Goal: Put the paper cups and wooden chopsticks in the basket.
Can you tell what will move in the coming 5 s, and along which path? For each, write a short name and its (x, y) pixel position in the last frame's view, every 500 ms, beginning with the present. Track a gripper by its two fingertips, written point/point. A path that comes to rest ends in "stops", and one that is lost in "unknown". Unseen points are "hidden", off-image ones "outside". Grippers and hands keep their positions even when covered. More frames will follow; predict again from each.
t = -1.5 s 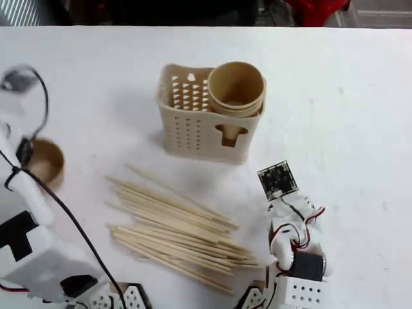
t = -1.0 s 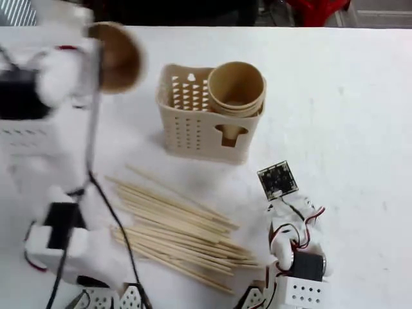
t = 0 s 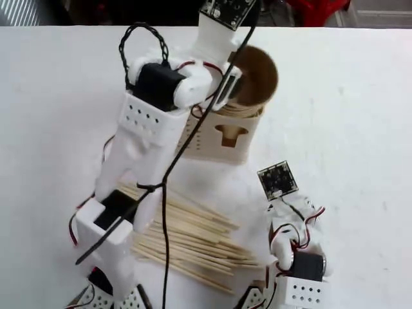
brown paper cup: (246, 77) (242, 82) (238, 87) stops
wooden chopstick: (179, 193) (179, 193) (179, 193) (179, 193) (179, 193) (179, 193) (179, 193) (179, 193) (184, 182) (190, 171) (180, 107)
left gripper: (222, 90)/(231, 94) (217, 89)/(229, 92) (212, 87)/(226, 90) (178, 77)/(195, 76) (116, 87)/(133, 85) (84, 131)/(98, 142) (84, 151)/(93, 149) stops
right gripper: (273, 218)/(282, 215) (273, 218)/(282, 215) (273, 218)/(282, 215) (273, 218)/(282, 215) (273, 218)/(282, 215) (272, 218)/(282, 214) (214, 209)/(223, 200) (180, 203)/(188, 192) (186, 190)/(192, 182) (192, 176)/(196, 172) (179, 104)/(184, 101)

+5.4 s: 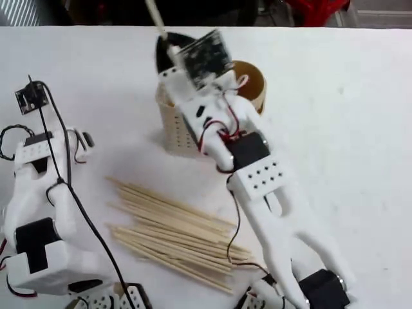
wooden chopstick: (173, 55) (183, 114) stops
wooden chopstick: (174, 208) (174, 208) (174, 208) (174, 208) (174, 206) (174, 202) (175, 198) (188, 193) (204, 149) (194, 110) (178, 74)
right gripper: (169, 46)/(174, 44) (173, 53)/(191, 52) (174, 149)/(187, 141) (175, 211)/(183, 197) (175, 215)/(182, 200) (178, 209)/(183, 199) (180, 204)/(183, 198) (193, 199)/(196, 194) (204, 152)/(208, 149) (191, 106)/(196, 103) (172, 61)/(177, 59)

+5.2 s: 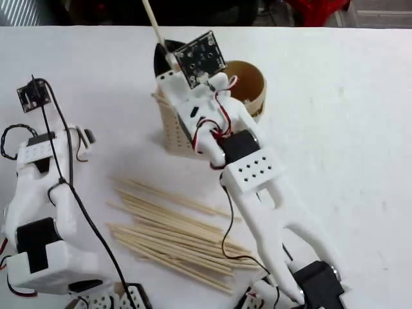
wooden chopstick: (172, 59) (185, 73) (198, 86) (206, 94) stops
wooden chopstick: (163, 194) (163, 194) (163, 194) (163, 194) (164, 194) (165, 193) (165, 194) (164, 195) (164, 196) (168, 188) (180, 178)
wooden chopstick: (185, 201) (185, 201) (185, 201) (185, 201) (186, 200) (187, 199) (187, 199) (187, 200) (187, 201) (188, 192) (185, 185)
right gripper: (164, 44)/(170, 42) (168, 108)/(175, 101) (173, 173)/(180, 161) (174, 211)/(182, 196) (180, 208)/(186, 196) (187, 204)/(191, 196) (185, 204)/(190, 195) (185, 209)/(191, 197) (182, 212)/(187, 200) (185, 198)/(189, 191) (195, 187)/(198, 182)

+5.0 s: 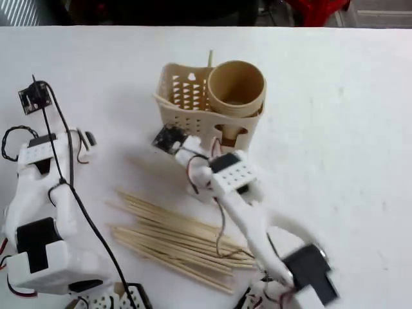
wooden chopstick: (180, 178) (177, 140) (175, 102) (173, 63) (176, 73) (179, 84) (182, 92) stops
wooden chopstick: (185, 185) (182, 185) (178, 184) (174, 184) (174, 184) (174, 184) (175, 184) (178, 179) (190, 162) (172, 97) (179, 61)
right gripper: (195, 187)/(198, 182) (185, 141)/(189, 137) (174, 95)/(179, 92) (164, 50)/(169, 47) (167, 104)/(173, 98) (169, 159)/(177, 149) (172, 200)/(180, 188) (177, 185)/(181, 177) (187, 164)/(192, 159) (166, 93)/(171, 89) (171, 47)/(178, 46)

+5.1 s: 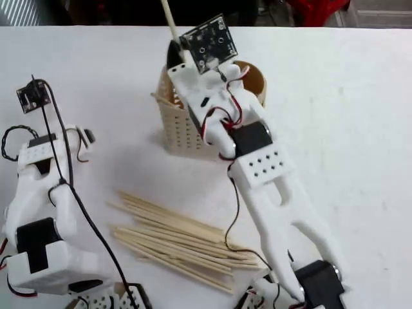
wooden chopstick: (182, 57) (180, 59) (179, 92) stops
pile of wooden chopsticks: (182, 238) (182, 238) (182, 238) (182, 238) (182, 238) (182, 238) (182, 238) (182, 236) (182, 220) (186, 206) (187, 203)
left gripper: (87, 147)/(93, 142) (87, 147)/(93, 142) (87, 147)/(93, 142) (87, 147)/(93, 142) (84, 147)/(90, 142) (77, 147)/(83, 142) (70, 147)/(76, 142) (70, 147)/(75, 142) (69, 147)/(75, 142) (69, 147)/(75, 142) (76, 150)/(84, 146)
right gripper: (174, 41)/(182, 41) (176, 57)/(189, 53) (193, 103)/(209, 98) (195, 212)/(204, 201) (174, 279)/(177, 264) (173, 285)/(176, 271) (173, 291)/(174, 278) (173, 276)/(176, 264) (175, 241)/(179, 230) (188, 214)/(193, 203) (216, 204)/(223, 196)

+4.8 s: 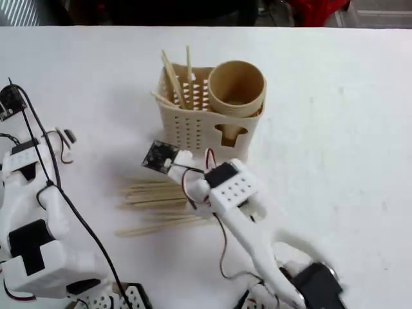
left gripper: (69, 147)/(75, 142) (86, 154)/(99, 153) (125, 168)/(134, 189) (167, 177)/(173, 203) (176, 180)/(180, 207) (176, 183)/(179, 201) (175, 182)/(178, 196) (171, 176)/(175, 191) (173, 174)/(177, 188) stops
right gripper: (194, 203)/(200, 193) (248, 205)/(258, 200) (282, 218)/(292, 216) (287, 227)/(297, 227) stops

